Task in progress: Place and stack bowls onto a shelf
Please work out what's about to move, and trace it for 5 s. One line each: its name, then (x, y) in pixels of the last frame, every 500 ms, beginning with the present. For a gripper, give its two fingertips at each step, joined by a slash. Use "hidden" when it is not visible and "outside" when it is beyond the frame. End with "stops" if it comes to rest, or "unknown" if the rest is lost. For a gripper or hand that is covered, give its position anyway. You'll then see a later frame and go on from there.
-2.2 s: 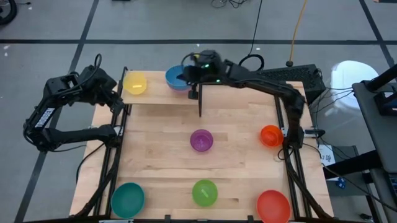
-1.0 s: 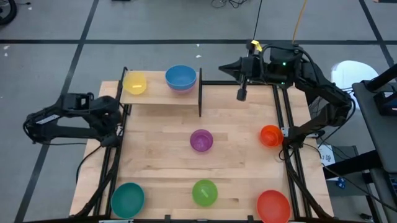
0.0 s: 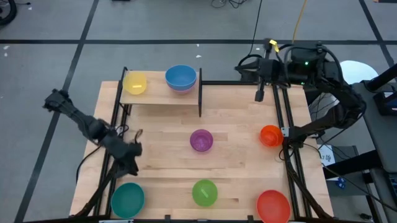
teal bowl: (128, 200) (128, 200) (128, 200) (128, 200) (128, 200) (136, 200) (155, 172) (161, 121) (167, 81) (175, 71) (175, 72)
robot's left gripper: (138, 173)/(137, 177) (137, 185)/(136, 190) (139, 183)/(138, 188) (137, 181)/(137, 185) (136, 182)/(136, 187) (138, 186)/(138, 186) (153, 158)/(153, 159) (155, 109)/(155, 109) (159, 68)/(159, 68) (169, 62)/(169, 62) (168, 64)/(169, 64)

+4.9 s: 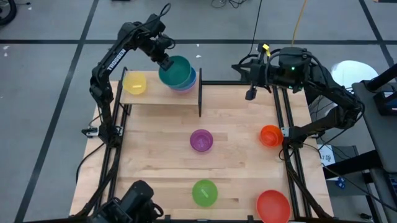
teal bowl: (175, 72) (177, 72) (179, 74) (179, 76) (180, 76) (180, 77) stops
robot's left gripper: (168, 64)/(168, 64) (170, 63)/(171, 64) (172, 64)/(174, 65) (172, 64)/(173, 66) (172, 65)/(173, 65) (173, 65)/(175, 67) (172, 60)/(174, 62) (172, 58)/(173, 61) (166, 70)/(167, 74) (155, 77)/(156, 80) (148, 77)/(149, 81)
robot's right gripper: (232, 66)/(232, 66) (232, 66)/(232, 66) (232, 66)/(232, 66) (232, 66)/(232, 66) (232, 66)/(232, 66) (232, 66)/(232, 66) (232, 66)/(232, 66) (235, 75)/(235, 75) (247, 95)/(247, 93) (264, 141)/(262, 137) (269, 173)/(267, 169)

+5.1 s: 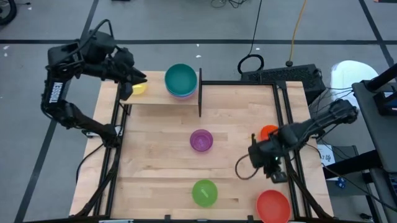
red bowl: (273, 207) (273, 207) (272, 204) (271, 202) (267, 198) (248, 177) (230, 137) (208, 101) (196, 79) (191, 74) (188, 77)
robot's left gripper: (146, 77)/(147, 81) (137, 77)/(138, 81) (135, 77)/(136, 81) (135, 77)/(136, 81) (135, 77)/(136, 81) (135, 76)/(136, 80) (133, 71)/(134, 75) (132, 69)/(133, 73) stops
robot's right gripper: (268, 179)/(266, 175) (272, 190)/(271, 186) (268, 191)/(267, 187) (266, 192)/(265, 188) (258, 186)/(258, 186) (248, 171)/(248, 171) (234, 127)/(234, 127) (208, 83)/(208, 83) (198, 60)/(198, 60) (192, 58)/(192, 58) (188, 63)/(188, 63)

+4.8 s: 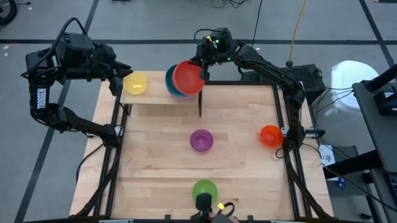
robot's left gripper: (131, 68)/(133, 72) (131, 68)/(133, 72) (131, 68)/(133, 72) (132, 68)/(134, 72) (161, 59)/(163, 63) (190, 56)/(191, 60) (189, 56)/(191, 59) (187, 59)/(188, 62) (183, 60)/(185, 63) (170, 73)/(172, 76) (171, 101)/(172, 105)
robot's right gripper: (189, 62)/(189, 62) (187, 61)/(187, 60) (187, 62)/(187, 60) (185, 61)/(186, 57) (204, 46)/(205, 41) (220, 44)/(222, 40) stops

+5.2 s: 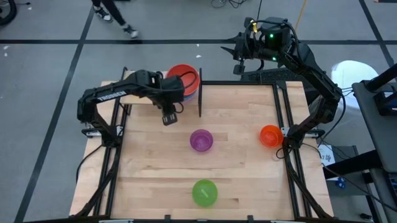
translucent purple bowl: (202, 141) (202, 141) (202, 141) (202, 141) (202, 141) (202, 141) (202, 141) (204, 139) (203, 134) (202, 123) (203, 128)
robot's left gripper: (173, 108)/(174, 112) (181, 101)/(181, 105) (178, 98)/(179, 102) (173, 104)/(173, 108) (150, 105)/(151, 108) (136, 104)/(137, 108) (129, 103)/(130, 107) (129, 103)/(130, 107) (129, 104)/(130, 107) (131, 104)/(132, 108) (156, 112)/(155, 116)
robot's right gripper: (222, 46)/(223, 41) (222, 47)/(223, 43) (223, 49)/(224, 45) (223, 51)/(224, 46) (225, 95)/(225, 91) (214, 135)/(212, 132) (210, 145)/(209, 142) (210, 148)/(208, 145) (204, 145)/(204, 145) (203, 130)/(203, 130) (208, 139)/(208, 139)

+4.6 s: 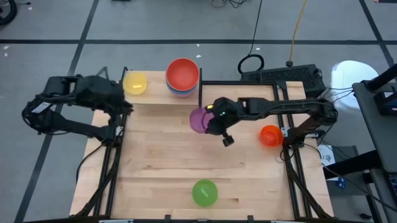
translucent purple bowl: (202, 121) (203, 130) (205, 140) (207, 150) (208, 152) (209, 153) (209, 153) (208, 150) (207, 141) (205, 136) (203, 132)
robot's left gripper: (134, 107)/(135, 111) (162, 115)/(161, 119) (186, 134)/(183, 138) (193, 145)/(190, 149) (196, 148)/(193, 151) (199, 150)/(196, 153) (197, 153)/(197, 153) (197, 151)/(197, 151) (192, 146)/(192, 146) (188, 137)/(188, 137) (186, 140)/(186, 140)
robot's right gripper: (205, 133)/(205, 133) (209, 143)/(209, 143) (214, 155)/(214, 155) (218, 160)/(218, 160) (219, 160)/(219, 160) (220, 161)/(220, 161) (221, 162)/(221, 162) (219, 161)/(216, 160) (212, 148)/(208, 143) (211, 135)/(207, 129) (208, 132)/(206, 126)

